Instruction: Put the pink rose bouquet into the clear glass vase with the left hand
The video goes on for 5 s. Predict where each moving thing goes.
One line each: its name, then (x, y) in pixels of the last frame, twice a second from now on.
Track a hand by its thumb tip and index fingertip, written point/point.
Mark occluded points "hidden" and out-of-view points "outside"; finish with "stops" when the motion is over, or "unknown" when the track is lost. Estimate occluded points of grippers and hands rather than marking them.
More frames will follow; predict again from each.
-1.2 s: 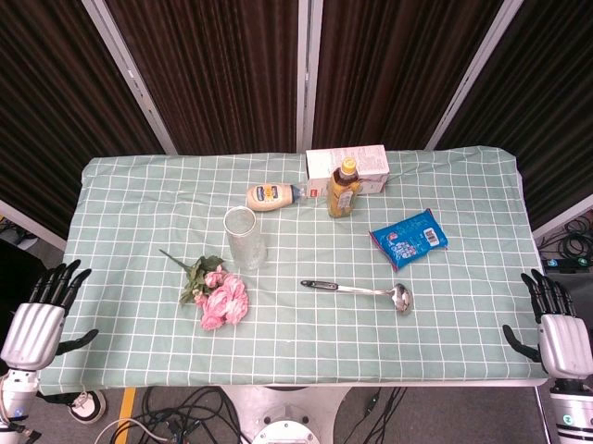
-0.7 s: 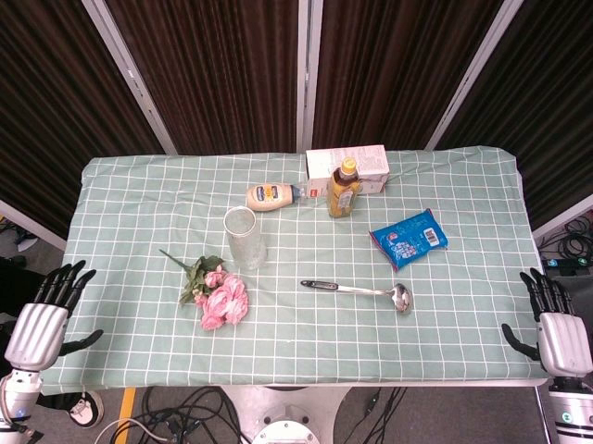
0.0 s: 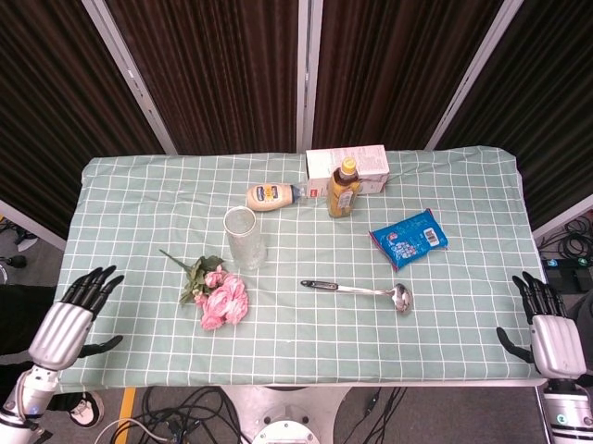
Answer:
pink rose bouquet: (214, 292) (214, 292) (214, 292) (214, 292) (215, 291) (213, 290) (202, 290) (175, 278) (132, 235) (108, 194) (133, 167)
left robot hand: (122, 337)/(123, 276) (165, 336)/(180, 279) (208, 334)/(234, 279) (208, 332)/(241, 282) (210, 329)/(247, 283) (213, 325)/(247, 286) (213, 320)/(236, 290) (193, 307)/(216, 277) (161, 264)/(167, 228) (142, 209)/(123, 175) (156, 161)/(118, 132)
right robot hand: (498, 327)/(513, 277) (495, 327)/(509, 276) (494, 327)/(506, 277) (491, 330)/(503, 280) (490, 329)/(501, 280) (490, 328)/(499, 281) (491, 330)/(500, 283) (492, 332)/(501, 283) (493, 328)/(502, 280) stops

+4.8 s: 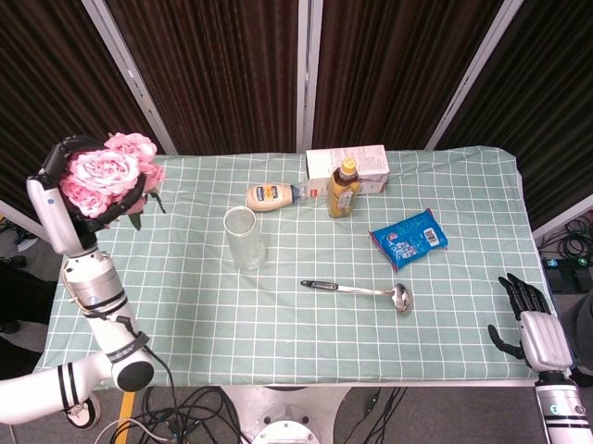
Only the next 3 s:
pink rose bouquet: (115, 178) (159, 151) (190, 152) (215, 180) (245, 210) (243, 218) (244, 219)
left robot hand: (144, 174)/(105, 145) (175, 142)/(137, 112) (208, 140)/(172, 108) (226, 169)/(195, 137) (226, 192)/(197, 146) (160, 199)/(119, 159) (124, 283)/(101, 227)
right robot hand: (490, 325)/(499, 277) (499, 325)/(511, 278) (504, 326)/(517, 280) (503, 326)/(516, 281) (504, 326)/(517, 280) (503, 323)/(516, 277) (503, 319)/(518, 274)

